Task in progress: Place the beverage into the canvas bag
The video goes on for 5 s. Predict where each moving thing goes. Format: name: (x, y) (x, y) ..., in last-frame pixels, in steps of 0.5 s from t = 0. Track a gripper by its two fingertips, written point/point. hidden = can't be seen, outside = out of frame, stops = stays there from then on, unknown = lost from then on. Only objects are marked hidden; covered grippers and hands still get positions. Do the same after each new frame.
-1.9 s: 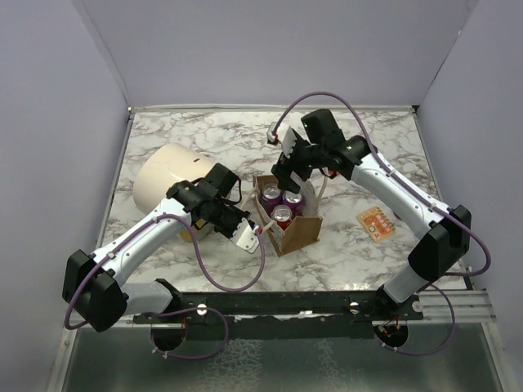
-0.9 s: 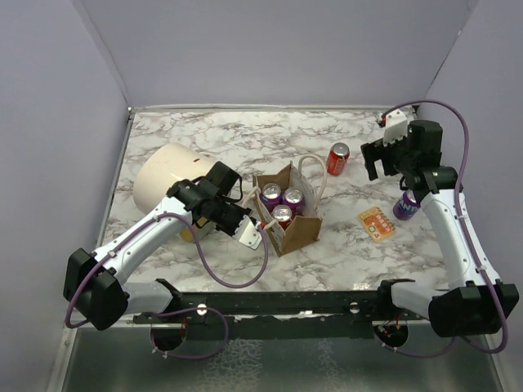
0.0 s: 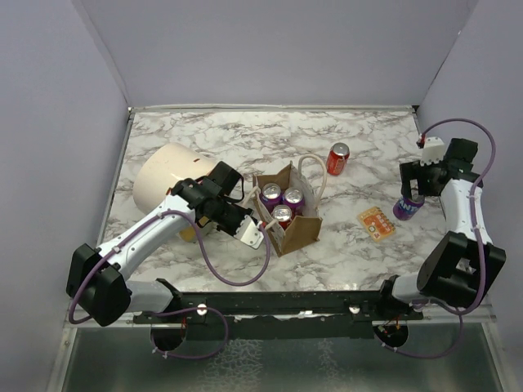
purple soda can: (408, 204) (408, 204) (404, 207) (376, 168) (330, 159) (302, 184) (295, 200) (298, 206) (301, 211) stops
robot's right gripper: (403, 191)/(433, 186) (398, 200)/(421, 197) (399, 201)/(417, 198) (399, 160)/(417, 153) (333, 159)/(343, 140) (290, 195)/(293, 175) (297, 205)/(299, 185) (303, 212)/(304, 192) (305, 218)/(305, 199) (300, 223)/(301, 204) (300, 224)/(301, 206)

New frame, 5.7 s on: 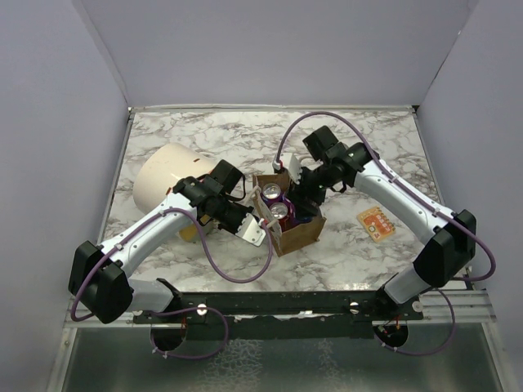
robot's right gripper: (296, 216)/(300, 198) (297, 214)/(305, 198) (299, 220)/(306, 204) (299, 223)/(306, 207) (298, 225)/(305, 209) (298, 226)/(304, 209) (297, 227)/(305, 208) (297, 227)/(305, 204) (297, 222)/(306, 196) (295, 210)/(304, 184) (293, 182)/(305, 151)

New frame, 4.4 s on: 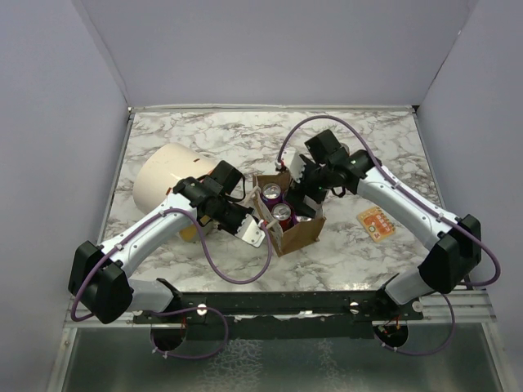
red cola can: hidden hidden (337, 158) (337, 158) (337, 158) (337, 158) (337, 158) (337, 160) (338, 154) (336, 134) (305, 158)
robot's right gripper: (296, 213)/(305, 187) (292, 191)/(303, 161) (326, 152)/(351, 130) (343, 144)/(372, 130) (334, 153)/(359, 140) (331, 154)/(355, 141) (327, 158)/(349, 147) (330, 158)/(344, 151) (335, 151)/(350, 143) (341, 124)/(358, 112) (306, 159)/(314, 139)

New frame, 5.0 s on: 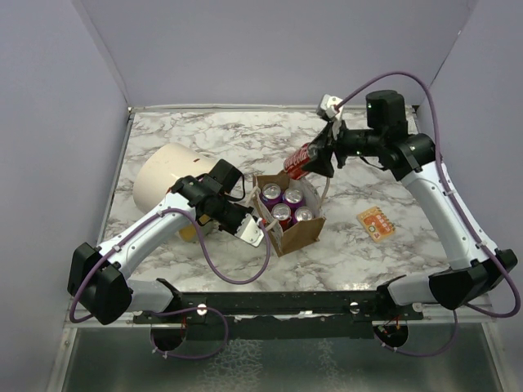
red cola can: (302, 161) (294, 189) (292, 206) (293, 213) (291, 219) (291, 221) (290, 224) (289, 227) stops
robot's right gripper: (303, 164)/(311, 144) (293, 199)/(295, 179) (293, 210)/(294, 191) (294, 218)/(295, 199) (292, 223)/(292, 204) (291, 229)/(291, 210) (289, 235)/(289, 215) (287, 238)/(287, 219) stops

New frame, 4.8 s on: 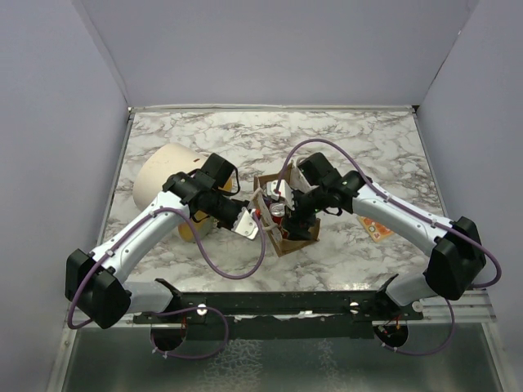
robot's left gripper: (255, 227)/(254, 228) (255, 227)/(254, 229) (255, 227)/(254, 229) (255, 227)/(254, 229) (255, 227)/(254, 229) (254, 227)/(254, 229) (254, 227)/(254, 229) (256, 224)/(255, 226) (264, 216)/(263, 218) (267, 211)/(267, 213) (264, 197)/(261, 213)
robot's right gripper: (286, 240)/(285, 216) (286, 240)/(284, 216) (285, 237)/(283, 212) (284, 228)/(284, 211) (284, 222)/(284, 209) (284, 223)/(285, 209) (283, 205)/(286, 187) (311, 167)/(323, 149) (349, 151)/(368, 137) (361, 151)/(383, 139) (364, 150)/(388, 138)

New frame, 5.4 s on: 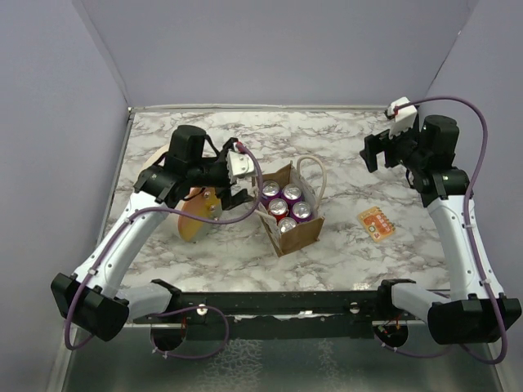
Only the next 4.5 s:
robot's left gripper: (248, 165)/(254, 198) (200, 134)/(225, 157) (162, 126)/(196, 139) (135, 133)/(173, 137) (133, 136)/(172, 139) (143, 138)/(180, 146) stops
robot's right gripper: (362, 151)/(391, 137) (369, 150)/(401, 138) (383, 140)/(419, 131) (399, 136)/(440, 130) (400, 139)/(442, 133) (394, 152)/(434, 141) (395, 153)/(435, 142) (392, 157)/(431, 145) stops

